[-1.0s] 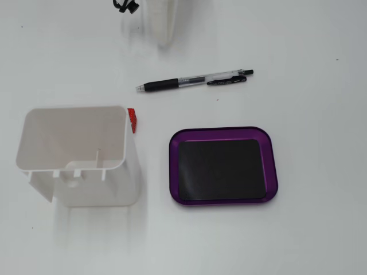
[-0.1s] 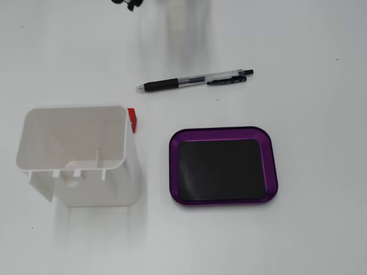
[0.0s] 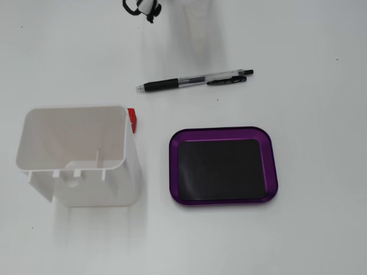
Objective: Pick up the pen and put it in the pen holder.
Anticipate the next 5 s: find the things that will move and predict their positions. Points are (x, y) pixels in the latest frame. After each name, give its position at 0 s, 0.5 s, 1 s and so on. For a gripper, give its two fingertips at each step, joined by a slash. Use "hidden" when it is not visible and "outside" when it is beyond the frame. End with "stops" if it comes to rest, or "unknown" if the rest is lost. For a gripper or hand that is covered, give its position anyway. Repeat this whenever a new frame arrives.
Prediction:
black and clear pen: (195, 81) (195, 81) (195, 81) (200, 77) (170, 39) (140, 0) (143, 124) (107, 160) (97, 161) stops
white robot gripper: (198, 42)/(198, 38) (205, 87)/(203, 66) (207, 99)/(205, 70) (205, 85)/(204, 73) outside outside (128, 125)/(150, 119) (90, 158)/(112, 155) (58, 135)/(105, 134) outside outside

